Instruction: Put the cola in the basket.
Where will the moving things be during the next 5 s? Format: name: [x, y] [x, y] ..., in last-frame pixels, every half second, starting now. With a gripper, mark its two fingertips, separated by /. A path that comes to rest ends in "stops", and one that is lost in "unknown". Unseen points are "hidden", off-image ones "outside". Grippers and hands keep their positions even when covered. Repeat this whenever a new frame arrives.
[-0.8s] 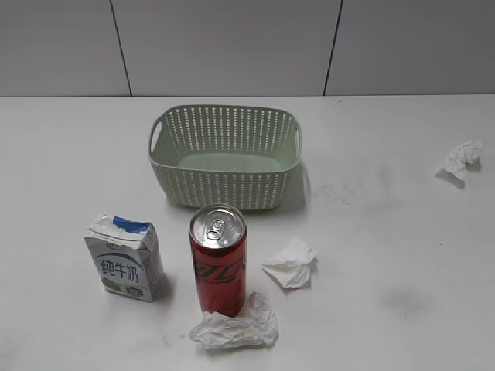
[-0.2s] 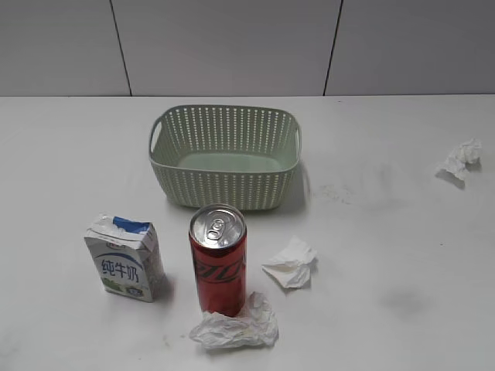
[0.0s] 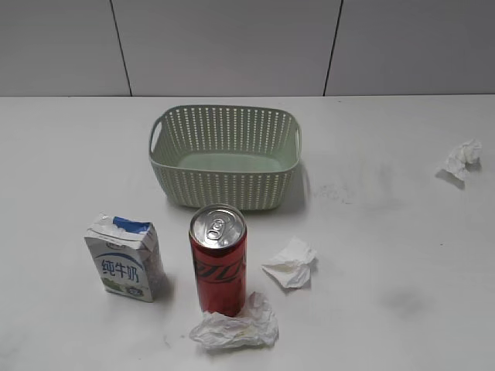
red cola can: [220, 261] [220, 261] [220, 261] [220, 261] [220, 261] [219, 262] [217, 264] [215, 266] [207, 260] [205, 190] [237, 83]
robot's right gripper: outside outside outside [323, 226]/[372, 204] [210, 229]/[267, 193] [184, 226]/[241, 201] [186, 257]/[242, 234] [192, 273]/[237, 255] [183, 271]/[228, 249] [175, 188]/[224, 166] [222, 68]/[260, 56]

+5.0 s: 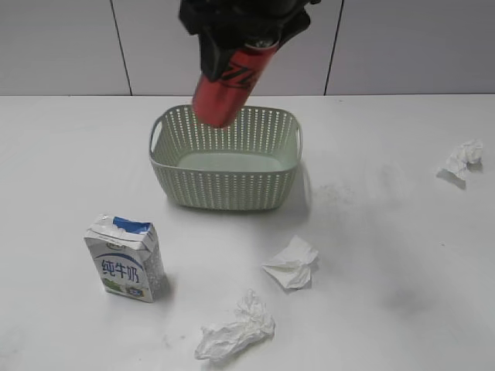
red cola can: [235, 79] [257, 127] [249, 129] [242, 132] [237, 133] stops
robot's right gripper: [217, 69]/[256, 57] [243, 128]/[270, 110] [238, 147]/[266, 127] [222, 104]/[256, 83] outside outside outside outside outside outside outside

